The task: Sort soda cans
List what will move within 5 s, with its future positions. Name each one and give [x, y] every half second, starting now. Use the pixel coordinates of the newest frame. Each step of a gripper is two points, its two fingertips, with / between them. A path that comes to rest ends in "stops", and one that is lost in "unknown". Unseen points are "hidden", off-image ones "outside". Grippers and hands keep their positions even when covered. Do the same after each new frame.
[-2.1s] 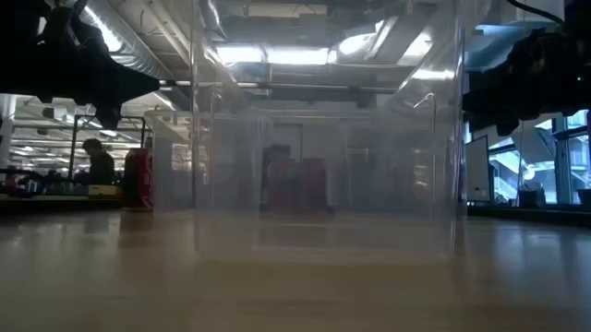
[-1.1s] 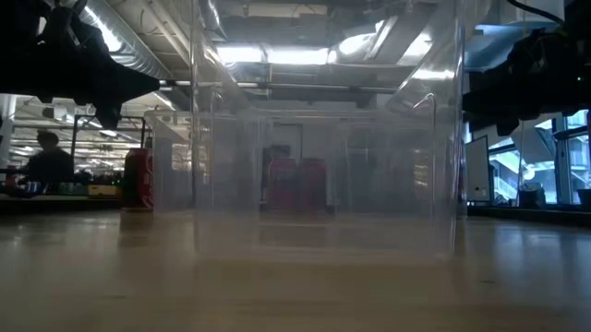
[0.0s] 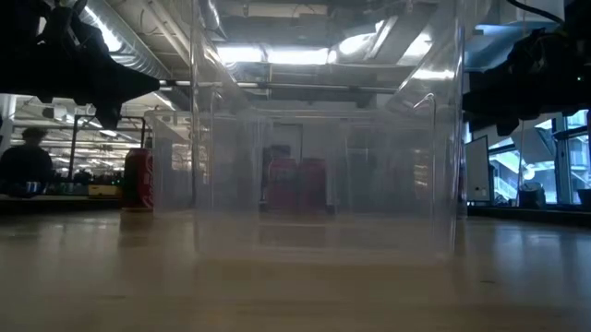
robot's left gripper: [158, 86]/[158, 85] [158, 86]/[158, 85] [158, 86]/[158, 85] [159, 75]/[158, 74] [161, 70]/[161, 69] [161, 73]/[161, 72] [161, 73]/[161, 72] [161, 74]/[161, 73] [162, 82]/[161, 81] stops
robot's right gripper: [457, 101]/[456, 102] [457, 101]/[456, 102] [457, 100]/[456, 102] [459, 70]/[459, 72] [471, 31]/[472, 32] [462, 29]/[463, 29] [439, 62]/[440, 62] [446, 105]/[448, 104] [449, 126]/[459, 124] [447, 137]/[460, 136] [441, 139]/[454, 140]

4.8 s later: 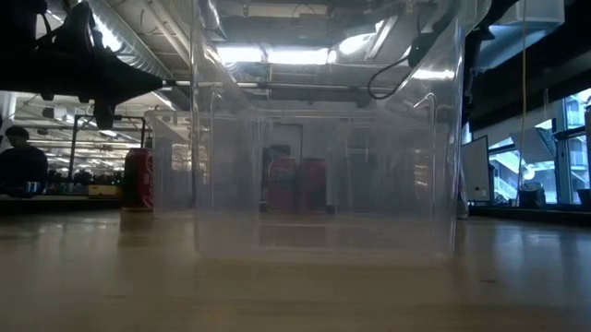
slim silver and yellow can: [452, 179] [454, 179] [456, 179] [458, 179] [461, 167] [463, 148] [452, 111] [421, 66] [375, 20] hidden [377, 15]
robot's right gripper: [440, 139]/[453, 140] [445, 135]/[457, 136] [447, 130]/[458, 131] [454, 154]/[466, 152] [459, 157]/[467, 155] [466, 133]/[474, 131] [468, 86]/[478, 87] [440, 39]/[448, 50] outside/[407, 0] outside outside

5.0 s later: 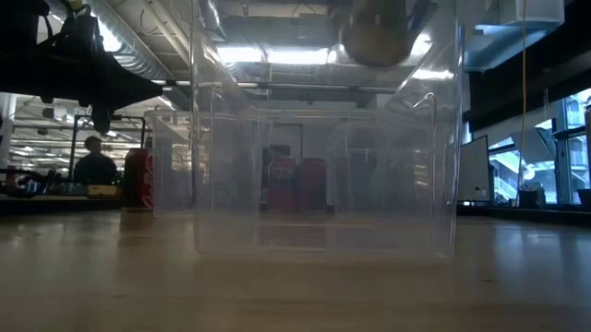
clear plastic bin: [328, 125] [328, 125] [328, 125] [335, 123] [356, 125] stops
slim silver and yellow can: [377, 15] [369, 74] [361, 133] [359, 149] [364, 154] stops
robot's right gripper: outside [371, 49]/[359, 59] [367, 99]/[356, 102] [369, 117]/[355, 118] [375, 106]/[357, 109] [423, 7]/[402, 32] outside outside outside/[571, 55] outside outside

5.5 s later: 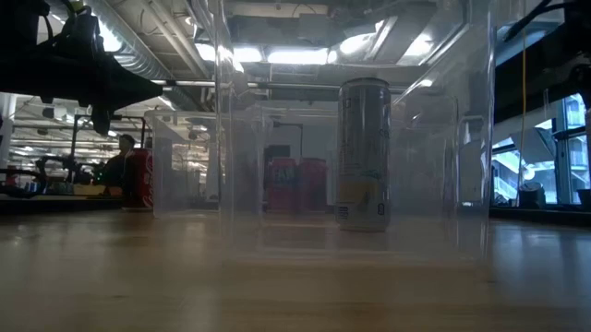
slim silver and yellow can: [589, 170] [589, 169] [587, 162] [565, 129] [522, 84] [473, 44] hidden hidden hidden [383, 116] [380, 130]
robot's right gripper: outside outside outside outside/[579, 95] [538, 27]/[521, 46] outside/[481, 13] outside outside [410, 3]/[389, 29] [398, 66]/[379, 78] [397, 93]/[374, 102]

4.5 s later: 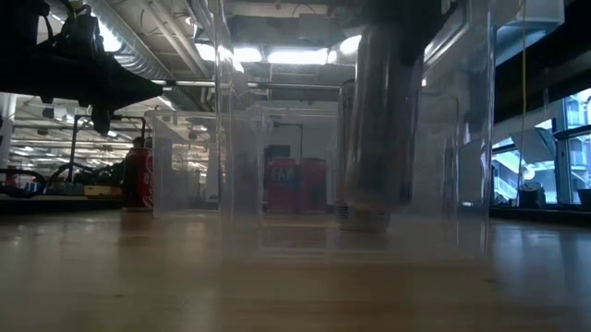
slim silver and yellow can: [383, 116] [380, 130] [377, 144] stops
robot's left gripper: [161, 92]/[161, 91] [161, 92]/[161, 91] [161, 93]/[162, 89] [161, 99]/[162, 83] [161, 99]/[162, 83] [156, 34]/[147, 12] [200, 8]/outside [219, 10]/outside stops
robot's right gripper: [398, 66]/[379, 78] [397, 93]/[374, 102] [403, 72]/[375, 87] outside/[373, 15] outside outside outside outside outside stops

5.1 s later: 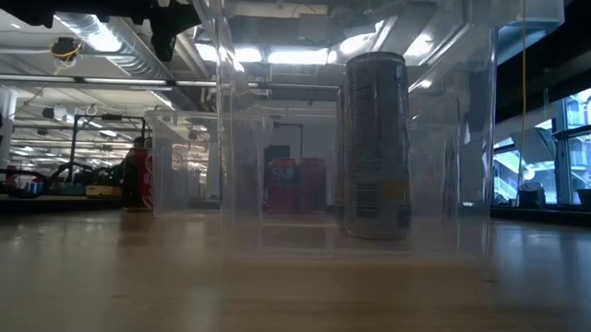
clear plastic bin: [356, 125] [356, 125] [356, 125] [356, 125] [356, 125] [356, 125] [356, 125] [356, 125] [356, 125] [360, 125] [379, 126]
slim silver and yellow can: hidden hidden hidden hidden hidden hidden hidden hidden hidden [396, 23] [418, 67]
robot's left gripper: [219, 10]/outside [219, 10]/outside [219, 9]/outside [219, 10]/outside [219, 10]/outside [219, 9]/outside [219, 10]/outside [218, 14]/outside [216, 29]/[214, 8] [216, 32]/[213, 10] [215, 36]/[213, 14]
robot's right gripper: outside outside outside outside outside outside outside outside outside outside outside/[428, 12]

